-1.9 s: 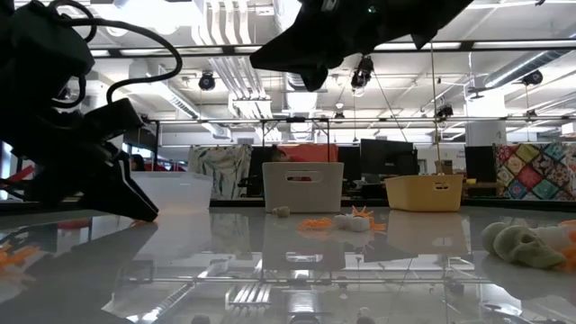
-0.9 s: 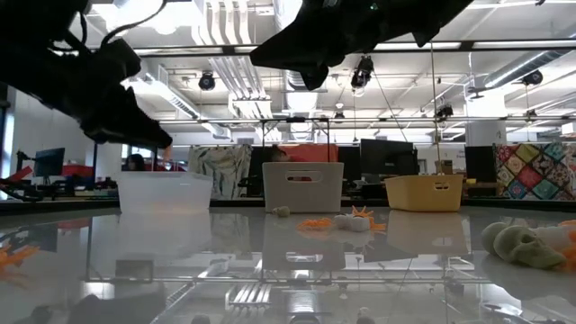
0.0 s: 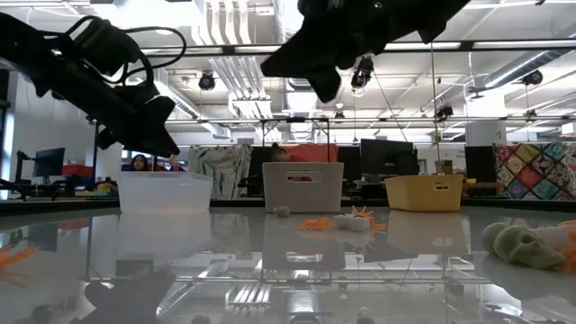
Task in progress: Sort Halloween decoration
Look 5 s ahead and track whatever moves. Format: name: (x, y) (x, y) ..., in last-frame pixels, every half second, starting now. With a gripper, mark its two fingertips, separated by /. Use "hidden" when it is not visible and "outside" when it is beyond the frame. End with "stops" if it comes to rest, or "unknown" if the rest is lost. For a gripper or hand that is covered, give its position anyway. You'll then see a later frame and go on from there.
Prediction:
orange toy spider: (174, 159) (167, 209) stops
orange toy spider: hidden hidden hidden hidden hidden hidden hidden hidden (544, 173) (364, 69) (271, 63)
robot's left gripper: (169, 155)/(177, 153) (182, 140)/(192, 132) (207, 89)/(212, 75) (210, 86)/(215, 73) (212, 92)/(218, 79) (212, 92)/(218, 80) (213, 91)/(218, 79) (213, 91)/(218, 79) (215, 86)/(220, 73) (218, 73)/(223, 57) (211, 27)/(211, 5)
robot's right gripper: (264, 68)/(264, 68) (325, 105)/(325, 105) (518, 151)/(518, 151) outside outside outside outside outside (531, 170)/(534, 171) (362, 67)/(364, 71) (261, 45)/(262, 49)

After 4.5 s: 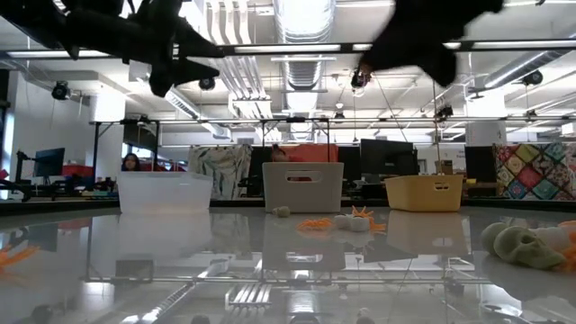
orange toy spider: (364, 69) (271, 63) (211, 97) (193, 146) (183, 197) (181, 207) stops
robot's left gripper: (218, 73)/(223, 57) (211, 27)/(211, 5) outside outside (189, 0)/outside (207, 6)/outside (227, 31)/outside (258, 113)/(265, 96) (269, 179)/(286, 184) (275, 193)/(292, 201) (279, 204)/(295, 214)
robot's right gripper: (362, 67)/(364, 71) (261, 45)/(262, 49) (212, 87)/(214, 89) (181, 137)/(184, 138) (188, 143)/(198, 146) (239, 85)/(244, 90) (325, 39)/(325, 52) (350, 50)/(349, 63) (351, 56)/(351, 67) (351, 59)/(352, 68) (351, 61)/(351, 70)

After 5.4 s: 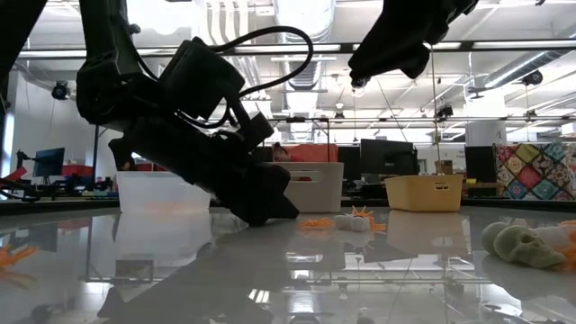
small gray skull: hidden hidden (288, 212) (288, 212) (288, 212) (288, 212) (288, 212) (287, 212) (287, 194) (287, 163) (368, 122)
robot's left gripper: (280, 205)/(293, 213) (283, 208)/(288, 211) (302, 158)/(303, 158) (271, 74)/(271, 74) (220, 15)/(220, 15) (208, 19)/(208, 19) (209, 20)/(209, 20) (209, 20)/(209, 20) (210, 25)/(210, 25) stops
robot's right gripper: (353, 68)/(353, 76) (352, 72)/(352, 79) (353, 66)/(351, 72) (325, 116)/(328, 117) (282, 167)/(288, 165) (282, 204)/(290, 194) (281, 218)/(291, 209) (283, 226)/(289, 221) (282, 206)/(285, 204) (280, 164)/(283, 165) (361, 125)/(365, 126)

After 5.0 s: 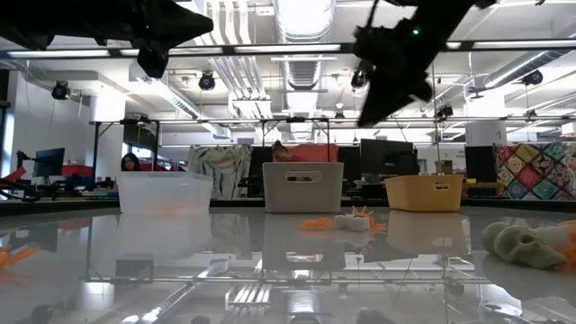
small gray skull: (368, 122) (406, 147) hidden hidden hidden hidden hidden hidden hidden hidden hidden
robot's left gripper: (211, 25)/(211, 25) (220, 26)/(220, 26) (221, 25)/(221, 25) (221, 26)/(221, 26) (224, 33)/(224, 33) stops
robot's right gripper: (361, 125)/(365, 126) (404, 145)/(409, 145) (413, 168)/(422, 166) (404, 158)/(415, 156) (382, 113)/(391, 120) (500, 144)/(509, 148) outside outside outside outside (571, 194)/(571, 194)

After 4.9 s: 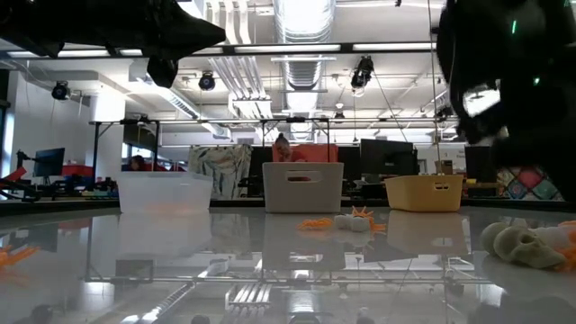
robot's left gripper: (224, 35)/(224, 35) (224, 34)/(224, 34) (224, 34)/(224, 34) (225, 26)/(225, 26) (228, 13)/(228, 13) (229, 13)/(229, 13) outside outside stops
robot's right gripper: outside outside outside outside outside (562, 215)/(562, 215) outside outside outside outside (557, 207)/(557, 207)

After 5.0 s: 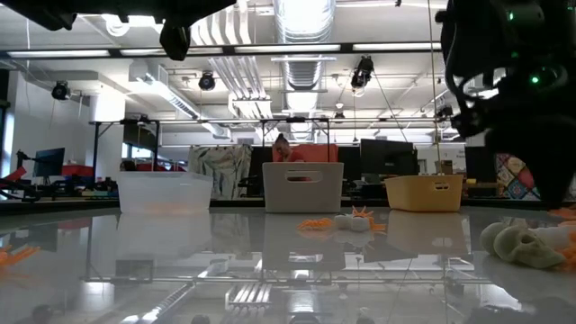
orange toy spider: (564, 213) (476, 216) (406, 218) (406, 218) (406, 218) (404, 217) (402, 216) (373, 152) (344, 89) hidden (282, 6)
robot's left gripper: outside outside (234, 10)/(234, 10) (255, 32)/(255, 32) (256, 22)/(256, 22) (256, 17)/(256, 17) (256, 17)/(256, 17) (258, 24)/(258, 24) (276, 36)/(275, 25) (283, 16)/(279, 1) (284, 4)/outside
robot's right gripper: (557, 207)/(557, 207) (442, 136)/(442, 136) (377, 98)/(377, 98) (402, 164)/(402, 164) (409, 182)/(407, 181) (402, 228)/(398, 219) (404, 227)/(402, 223) (390, 204)/(390, 204) (322, 36)/(322, 36) (289, 4)/(289, 4) (288, 8)/(288, 9)

